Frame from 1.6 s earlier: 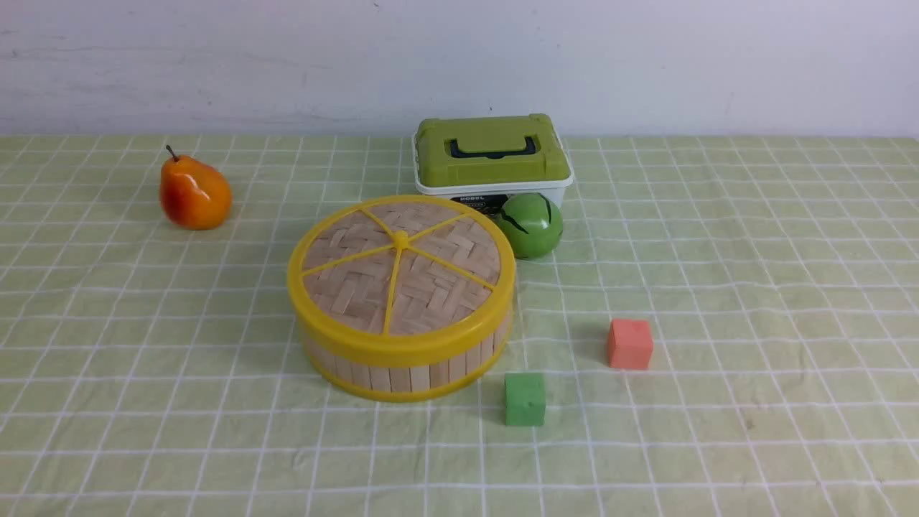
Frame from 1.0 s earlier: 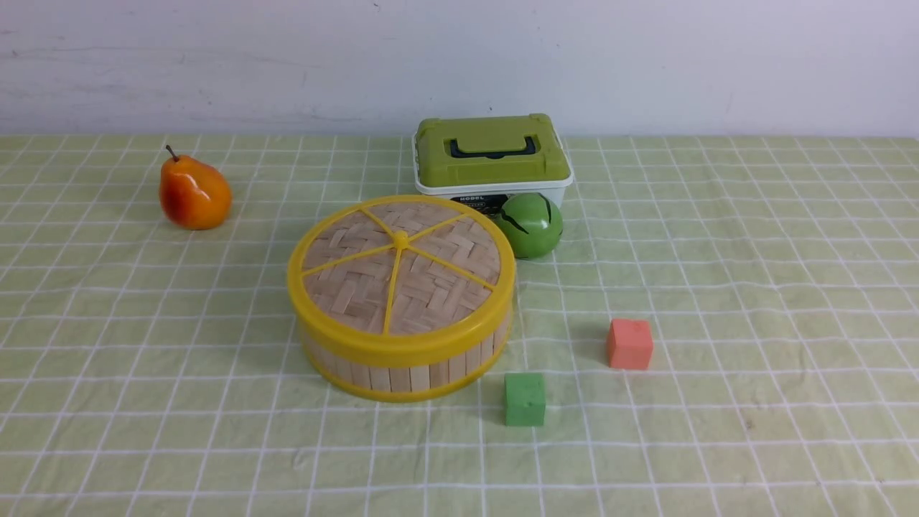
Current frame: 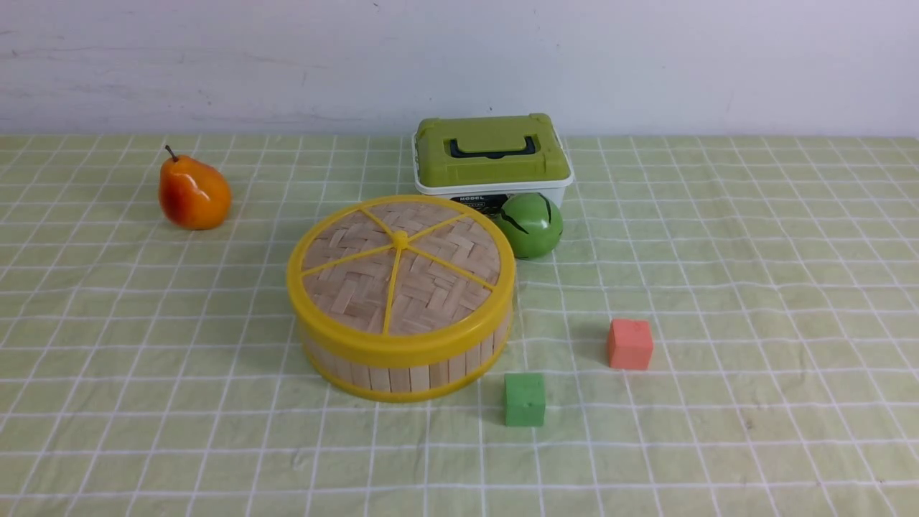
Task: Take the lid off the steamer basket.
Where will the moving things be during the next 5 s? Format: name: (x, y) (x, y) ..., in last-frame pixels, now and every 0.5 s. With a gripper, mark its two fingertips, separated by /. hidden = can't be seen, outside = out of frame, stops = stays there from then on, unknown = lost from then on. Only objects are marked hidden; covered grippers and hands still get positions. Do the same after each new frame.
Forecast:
yellow-rimmed woven steamer lid: (401, 273) (401, 273) (401, 273) (401, 273) (401, 273) (398, 268) (385, 242) (372, 216) (317, 212) (149, 284) (188, 313)
robot's left gripper: outside outside outside outside (249, 88)/(250, 88) (365, 193)/(400, 201) (378, 229)/(414, 244) (403, 240)/(414, 244) (295, 78)/(310, 82) (142, 276)/(156, 274) (179, 281)/(198, 278)

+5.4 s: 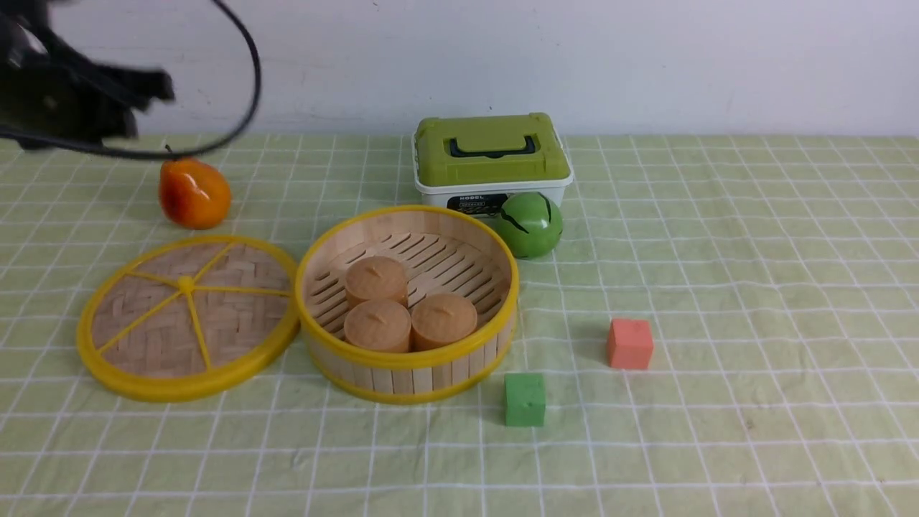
robot's left gripper: (90, 118)/(122, 113) outside outside outside outside outside stops

